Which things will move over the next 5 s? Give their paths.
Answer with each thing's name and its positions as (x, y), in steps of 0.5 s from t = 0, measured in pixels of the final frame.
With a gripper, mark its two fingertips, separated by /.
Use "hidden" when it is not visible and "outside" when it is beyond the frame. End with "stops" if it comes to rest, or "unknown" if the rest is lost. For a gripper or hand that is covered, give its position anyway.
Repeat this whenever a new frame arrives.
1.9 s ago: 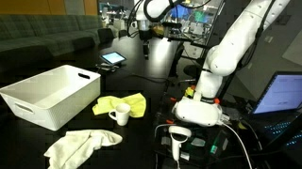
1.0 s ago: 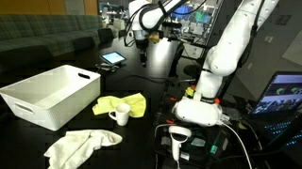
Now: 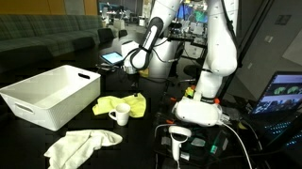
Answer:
yellow cloth: (121, 105) (121, 105) (121, 105) (121, 105) (121, 102) (122, 92) (125, 76) (124, 63) (118, 54) (98, 41) (82, 41)
small orange object: hidden hidden hidden hidden hidden hidden hidden (131, 82) (138, 79) (143, 78) (143, 78)
gripper: (138, 89)/(136, 96) (135, 97)/(134, 104) (135, 101)/(134, 108) (135, 102)/(134, 106) (134, 98)/(134, 99) (131, 84)/(131, 84) (130, 63)/(129, 64) (128, 48)/(127, 49) (121, 37)/(121, 39) (101, 21)/(101, 23) (83, 23)/(82, 24)

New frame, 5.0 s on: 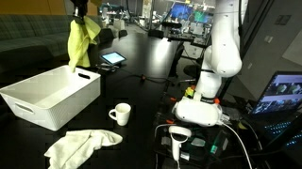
yellow cloth: (82, 41) (70, 53) (69, 85) (69, 94) stops
gripper: (83, 23)/(82, 24) (71, 30)/(70, 33) (77, 28)/(75, 39) (101, 43)/(99, 53) (121, 61)/(116, 68) (134, 71)/(126, 76) (143, 73)/(135, 76) (145, 71)/(138, 74) (148, 71)/(142, 76) (147, 73)/(143, 78) (145, 73)/(141, 78)

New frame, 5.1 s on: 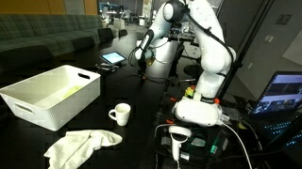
small orange object: (143, 78) (143, 78) (144, 78) (145, 76) (144, 75) (140, 74) (131, 72) (124, 71) (117, 78) (114, 86) (116, 94)
gripper: (144, 73)/(141, 78) (145, 74)/(142, 79) (144, 75)/(142, 78) (143, 76)/(143, 77) (144, 76)/(144, 76) (140, 75)/(140, 76) (129, 71)/(130, 72) (122, 71)/(123, 71) (115, 78)/(116, 79) (112, 88)/(113, 89) (114, 97)/(115, 98)

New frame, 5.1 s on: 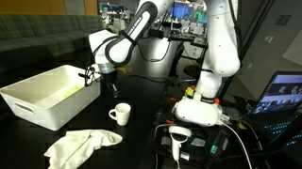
small orange object: (117, 96) (118, 100) (118, 102) (119, 102) (119, 99) (121, 100) (122, 102) (122, 105) (122, 107) stops
gripper: (115, 99)/(116, 100) (118, 103)/(118, 104) (117, 105)/(118, 106) (116, 105)/(117, 106) (117, 102)/(118, 103) (119, 101)/(120, 102) (120, 104)/(121, 105) (121, 106)/(121, 107) (120, 107)/(121, 108) stops

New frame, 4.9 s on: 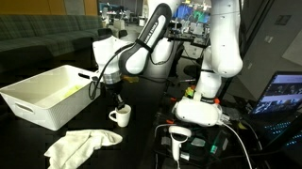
gripper: (119, 108)/(119, 109) (117, 105)/(121, 109) (115, 103)/(120, 108) (108, 89)/(116, 100) (99, 82)/(104, 95) (93, 94)/(94, 108) (92, 106)/(94, 120) (97, 114)/(102, 126) (98, 118)/(103, 130) (93, 123)/(96, 135) (87, 128)/(85, 142)

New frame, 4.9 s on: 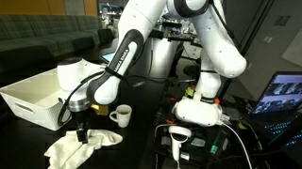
white towel: (79, 147) (79, 147) (80, 146) (81, 142) (85, 132) (90, 117) (99, 102) (112, 98) (124, 97) (128, 96) (129, 96)
gripper: (87, 127)/(86, 142) (89, 128)/(86, 143) (93, 130)/(90, 142) (92, 131)/(91, 135) (93, 124)/(93, 127) (95, 106)/(93, 109) (104, 92)/(102, 93) (118, 90)/(115, 91) (130, 91)/(128, 91) (136, 91)/(133, 91) (140, 88)/(131, 88)

